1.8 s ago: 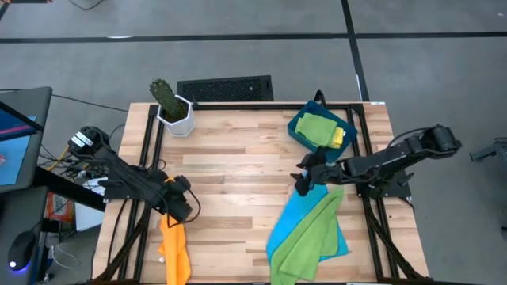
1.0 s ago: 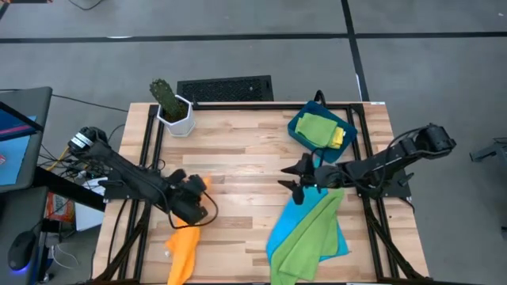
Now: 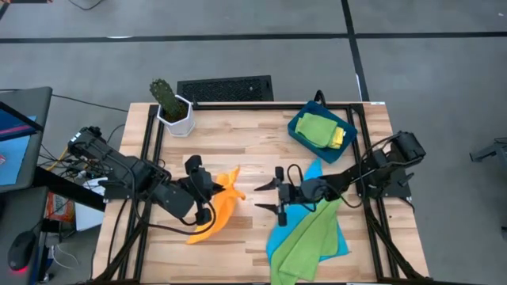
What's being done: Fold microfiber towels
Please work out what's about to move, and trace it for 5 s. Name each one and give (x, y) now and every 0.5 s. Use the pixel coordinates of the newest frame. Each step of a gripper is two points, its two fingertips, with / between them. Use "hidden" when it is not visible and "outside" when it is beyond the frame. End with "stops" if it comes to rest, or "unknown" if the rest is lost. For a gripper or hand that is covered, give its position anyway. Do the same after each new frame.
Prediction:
orange microfiber towel: (218, 206) (219, 205) (220, 204) (221, 203) (222, 203) (224, 203) (226, 203) (229, 199) (265, 208) stops
robot's left gripper: (225, 188)/(225, 188) (226, 188)/(226, 188) (226, 188)/(226, 188) (228, 188)/(228, 188) (228, 188)/(228, 188) (228, 187)/(228, 187) (231, 188)/(231, 188) (228, 182)/(228, 182) (231, 178)/(233, 187) (262, 170)/(261, 179) (277, 185)/(275, 192)
robot's right gripper: (255, 204)/(254, 189) (241, 199)/(242, 184) (241, 187)/(242, 180) (242, 189)/(242, 188) (240, 190)/(241, 179) (239, 189)/(240, 180) (239, 186)/(239, 178) (256, 185)/(256, 185) (306, 215)/(306, 215) (312, 226)/(312, 226) (312, 225)/(312, 225)

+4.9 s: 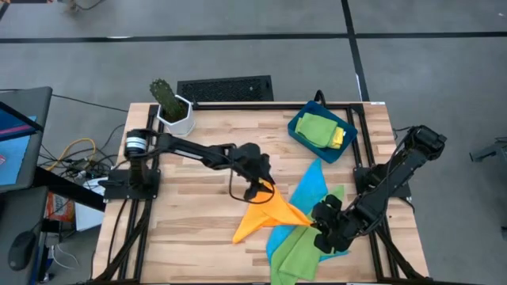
orange microfiber towel: (268, 210) (268, 210) (268, 210) (268, 211) (268, 203) (257, 166) (246, 130) (242, 118) (247, 152) (251, 182) (249, 180)
robot's left gripper: (275, 184)/(273, 191) (274, 184)/(273, 191) (273, 186)/(272, 191) (277, 188)/(277, 188) (259, 168)/(259, 168) (218, 156)/(218, 156) (204, 110)/(204, 110) (201, 99)/(201, 99) (213, 181)/(213, 181) (218, 200)/(218, 200) (213, 177)/(213, 177)
robot's right gripper: (311, 225)/(311, 225) (312, 225)/(312, 225) (312, 225)/(312, 225) (309, 221)/(309, 221) (306, 198)/(306, 197) (302, 167)/(302, 166) (287, 105)/(287, 105) (282, 98)/(282, 97) (290, 183)/(290, 183) (289, 188)/(290, 187) (280, 159)/(280, 159)

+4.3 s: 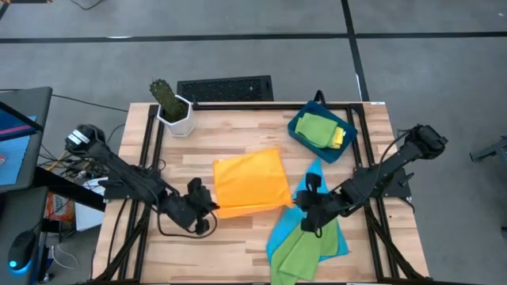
robot's left gripper: (218, 206)/(218, 206) (214, 183)/(214, 183) (213, 172)/(213, 172) (213, 165)/(213, 165) (214, 163)/(214, 163) (216, 158)/(220, 165) (222, 150)/(228, 159) (235, 184)/(236, 185) (234, 197)/(234, 197) (229, 199)/(229, 199) (229, 198)/(229, 198)
robot's right gripper: (293, 201)/(293, 200) (282, 166)/(282, 165) (278, 161)/(278, 160) (277, 157)/(277, 156) (277, 155)/(278, 153) (278, 153)/(279, 149) (271, 150)/(273, 145) (272, 181)/(272, 181) (273, 189)/(273, 188) (272, 192)/(272, 191) (271, 197)/(271, 197)

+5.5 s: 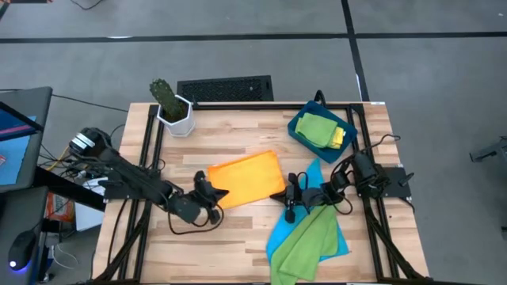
robot's left gripper: (229, 193)/(229, 193) (228, 208)/(228, 208) (226, 209)/(226, 209) (221, 179)/(221, 179) (212, 172)/(212, 172) (213, 173)/(213, 173) (216, 172)/(216, 172) (217, 172)/(217, 172) (219, 170)/(219, 170) (223, 165)/(223, 165) (222, 164)/(222, 164)
robot's right gripper: (272, 199)/(272, 198) (270, 197)/(270, 196) (275, 190)/(275, 190) (275, 193)/(275, 192) (274, 195)/(274, 195) (267, 155)/(267, 155) (268, 158)/(269, 158) (268, 159)/(268, 159) (274, 153)/(275, 152) (274, 184)/(274, 184) (270, 196)/(270, 196)

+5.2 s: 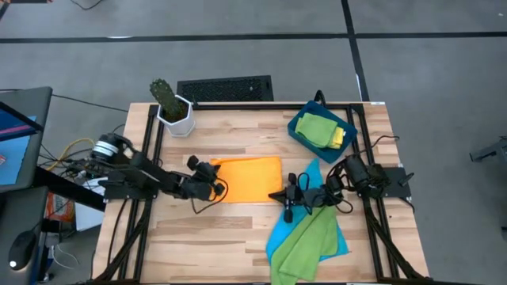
robot's left gripper: (221, 165)/(221, 165) (220, 162)/(220, 162) (224, 167)/(224, 167) (221, 189)/(221, 189) (220, 186)/(220, 186) (234, 177)/(234, 177) (262, 198)/(262, 198) (257, 198)/(257, 198) (257, 199)/(257, 199) (255, 201)/(255, 201) (251, 205)/(251, 205)
robot's right gripper: (269, 196)/(269, 196) (270, 194)/(270, 194) (271, 161)/(271, 161) (268, 165)/(269, 164) (270, 199)/(270, 199) (269, 202)/(269, 202) (270, 199)/(270, 196) (270, 205)/(271, 201) (267, 208)/(267, 198) (270, 207)/(270, 198) (271, 204)/(271, 202)

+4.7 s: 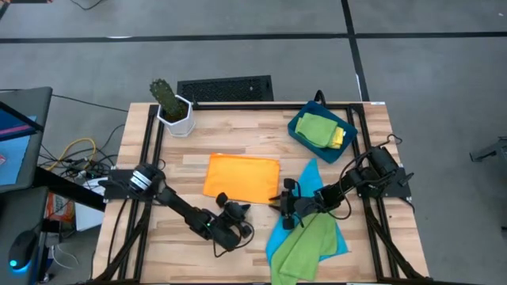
orange microfiber towel: (242, 178) (242, 178) (243, 178) (243, 178) (243, 177) (239, 177) (237, 181) (236, 184) stops
robot's left gripper: (250, 204)/(250, 204) (252, 202)/(252, 202) (249, 195)/(249, 195) (250, 197)/(250, 197) (250, 199)/(250, 199) (250, 200)/(250, 200) (251, 216)/(251, 216) (237, 215)/(237, 215) (230, 205)/(230, 205) (231, 206)/(231, 206) (235, 212)/(235, 212)
robot's right gripper: (270, 206)/(270, 199) (271, 204)/(271, 202) (271, 204)/(271, 203) (271, 203)/(271, 203) (262, 198)/(262, 197) (247, 202)/(246, 201) (245, 200)/(245, 199) (241, 203)/(241, 202) (239, 207)/(239, 206) (235, 209)/(234, 207) (235, 210)/(234, 205)

